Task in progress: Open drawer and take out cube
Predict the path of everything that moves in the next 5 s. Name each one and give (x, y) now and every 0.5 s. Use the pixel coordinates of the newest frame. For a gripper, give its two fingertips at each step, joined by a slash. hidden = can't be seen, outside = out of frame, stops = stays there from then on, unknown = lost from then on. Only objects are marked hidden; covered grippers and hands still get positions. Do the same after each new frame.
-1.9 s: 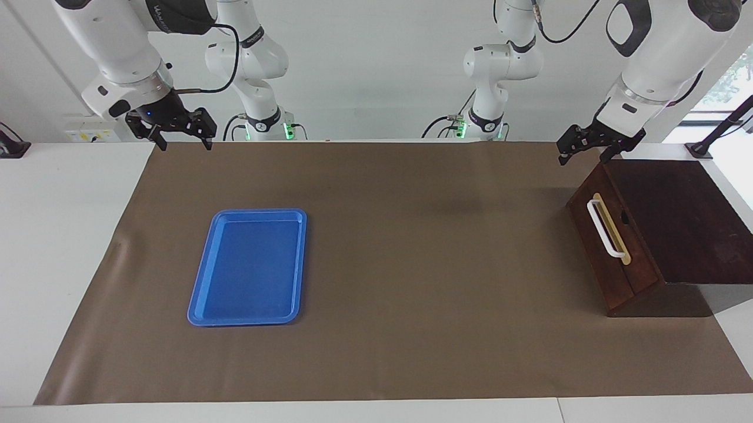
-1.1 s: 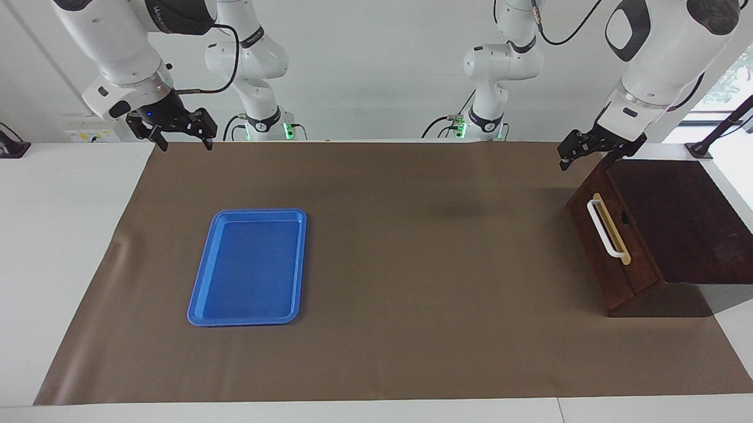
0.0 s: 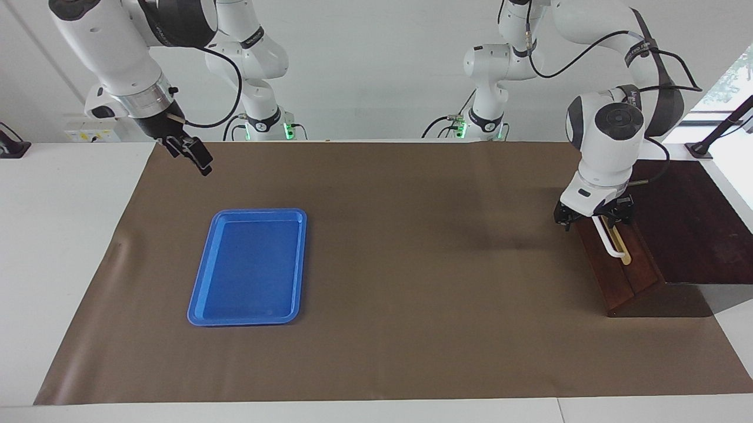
yellow cube: hidden hidden hidden hidden (619, 223) (604, 223) (590, 223) (584, 223) stops
wooden drawer with white handle: (651, 236) (651, 236) (651, 236) (649, 236) (634, 235) (611, 234) (598, 233) (591, 233) stops
robot's left gripper: (570, 228)/(610, 225) (571, 233)/(611, 229) (569, 238)/(607, 232) (568, 243)/(605, 236) (551, 245)/(588, 239) (527, 245)/(564, 240) (511, 244)/(548, 240) (503, 243)/(540, 239) (501, 235)/(538, 230) (543, 231)/(576, 217) (598, 238)/(604, 209)
robot's right gripper: (178, 155)/(207, 172) (219, 157)/(229, 184) (260, 169)/(263, 199) (292, 186)/(295, 216) (310, 187)/(314, 216) (310, 185)/(314, 214) (306, 187)/(307, 217) (308, 196)/(313, 226) (320, 219)/(327, 250) (341, 215)/(344, 249) (360, 209)/(366, 242)

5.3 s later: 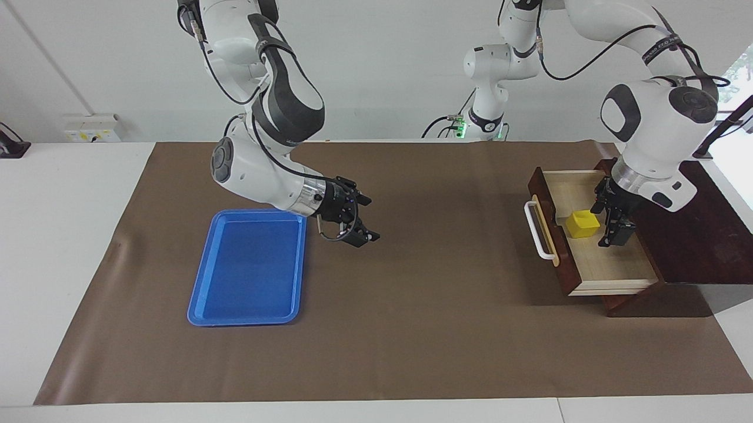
yellow cube: (582, 223) (582, 223) (581, 223) (581, 223) (581, 223) (581, 223) (581, 223) (580, 221) (583, 218) (539, 217) (477, 214)
robot's left gripper: (605, 244)/(597, 214) (600, 233)/(588, 204) (592, 233)/(579, 204) (591, 233)/(578, 205) (596, 233)/(582, 204) (598, 232)/(583, 203) (596, 232)/(583, 204) (593, 230)/(584, 213) (605, 227)/(595, 209) (556, 229)/(549, 210) (486, 220)/(478, 202)

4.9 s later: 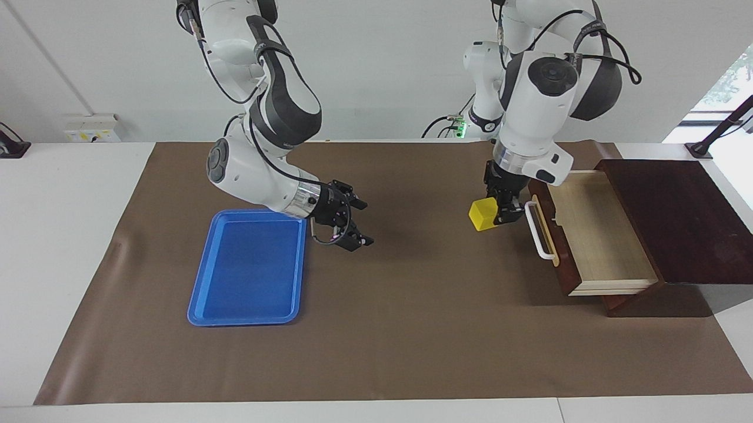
yellow cube: (485, 214) (445, 214) (436, 217) stops
robot's left gripper: (499, 222)/(490, 204) (457, 222)/(450, 204) (450, 226)/(442, 208) (448, 225)/(440, 208) (447, 225)/(440, 208) (448, 226)/(440, 208) (448, 226)/(440, 208) stops
robot's right gripper: (365, 209)/(370, 241) (365, 208)/(370, 241) (365, 211)/(369, 244) (370, 208)/(375, 241) (380, 207)/(388, 239) (387, 215)/(398, 246) (393, 213)/(405, 243) (396, 211)/(409, 240) (404, 218)/(418, 247) (411, 215)/(427, 243) (416, 210)/(432, 238)

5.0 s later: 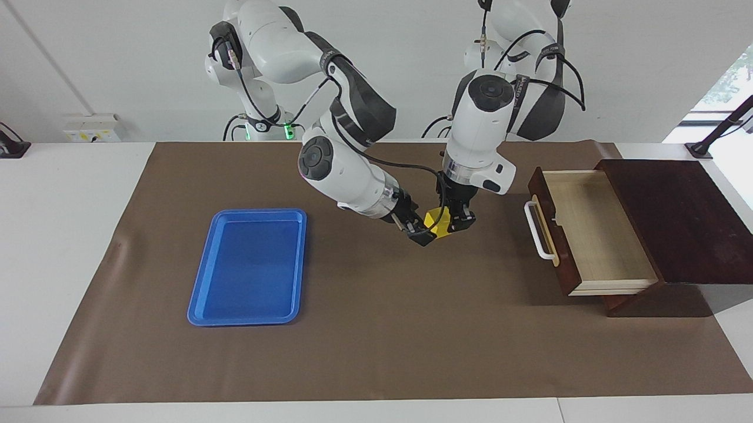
yellow cube: (438, 221) (438, 222) (438, 222) (438, 222) (437, 221) (437, 221) (437, 221) (435, 223) (407, 240) (345, 266) (288, 271)
robot's left gripper: (452, 230)/(444, 213) (452, 230)/(444, 213) (452, 230)/(444, 213) (452, 230)/(444, 213) (451, 230)/(443, 212) (450, 230)/(442, 212) (450, 230)/(441, 212) (456, 234)/(441, 205) (500, 241)/(481, 211) (540, 244)/(525, 213) (562, 243)/(548, 212)
robot's right gripper: (416, 210)/(432, 238) (420, 207)/(437, 234) (420, 207)/(437, 234) (426, 209)/(443, 235) (425, 210)/(441, 237) (429, 217)/(439, 234) (429, 218)/(439, 234) (428, 218)/(438, 235) (407, 234)/(414, 253) (341, 262)/(340, 284) (286, 265)/(281, 287)

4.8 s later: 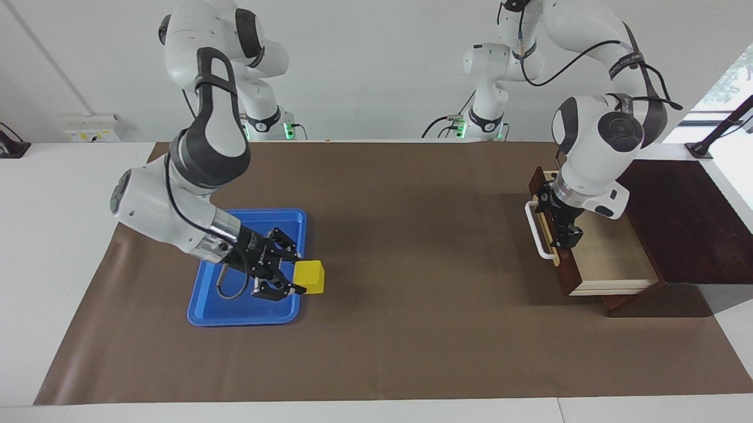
yellow cube: (308, 276) (266, 266) (256, 253) (245, 246) (241, 246) stops
wooden drawer with white handle: (591, 233) (611, 234) (637, 236) (649, 236) stops
robot's left gripper: (555, 244)/(540, 214) (579, 243)/(565, 212) (614, 243)/(598, 213) (628, 242)/(611, 212) (627, 242)/(611, 212) (614, 229)/(611, 199) (566, 193)/(585, 171) (556, 163)/(592, 158) (555, 165)/(592, 163) stops
robot's right gripper: (307, 268)/(304, 291) (266, 258)/(262, 279) (257, 246)/(254, 264) (245, 241)/(241, 258) (242, 240)/(239, 257) (240, 240)/(237, 256) (240, 239)/(236, 257) (219, 202)/(221, 230) (180, 168)/(205, 185) (160, 165)/(200, 168) (164, 165)/(205, 164)

